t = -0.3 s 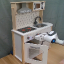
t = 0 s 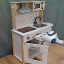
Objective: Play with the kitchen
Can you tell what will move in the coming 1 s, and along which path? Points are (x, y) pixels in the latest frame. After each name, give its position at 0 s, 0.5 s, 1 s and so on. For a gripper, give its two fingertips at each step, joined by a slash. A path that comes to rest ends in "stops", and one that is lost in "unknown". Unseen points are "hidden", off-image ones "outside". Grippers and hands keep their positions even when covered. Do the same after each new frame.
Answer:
gripper: (36, 36)/(40, 34) (36, 35)/(40, 34) (37, 33)/(41, 33)

